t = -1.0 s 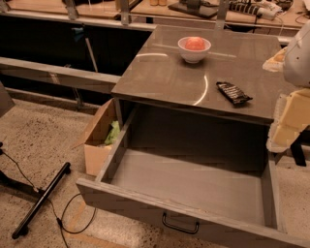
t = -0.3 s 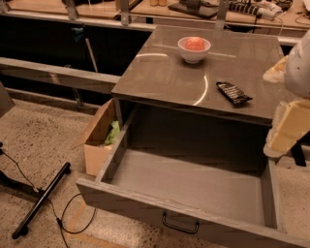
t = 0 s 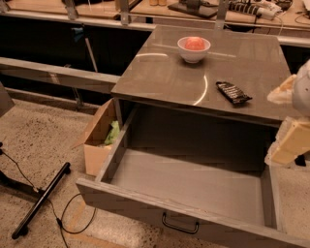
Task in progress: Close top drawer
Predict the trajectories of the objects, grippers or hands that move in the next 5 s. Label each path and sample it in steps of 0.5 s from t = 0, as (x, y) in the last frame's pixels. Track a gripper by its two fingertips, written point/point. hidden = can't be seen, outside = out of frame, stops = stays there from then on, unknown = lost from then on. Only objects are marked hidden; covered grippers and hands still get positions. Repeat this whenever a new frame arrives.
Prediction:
robot gripper: (268, 98)/(267, 162) (269, 142)/(268, 170) (271, 183)/(271, 189) (272, 199)/(271, 205) (273, 215)/(272, 221) (272, 233)/(272, 240) outside outside outside outside (234, 244)/(233, 246)

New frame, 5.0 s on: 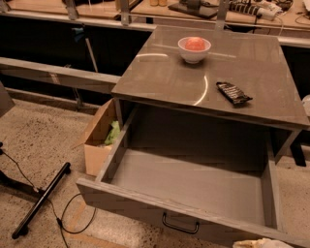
grey top drawer with black handle: (194, 175) (195, 170) (196, 163) (197, 156) (199, 150) (200, 139) (202, 129) (203, 122) stops
robot gripper: (234, 244)/(233, 246) (230, 231)/(229, 236) (224, 220)/(223, 225) (215, 208)/(214, 213) (207, 197)/(206, 201) (208, 182)/(207, 187) (209, 167)/(208, 172) (209, 157)/(209, 161) (210, 155)/(209, 160) (214, 165)/(214, 170) (230, 170)/(230, 176)

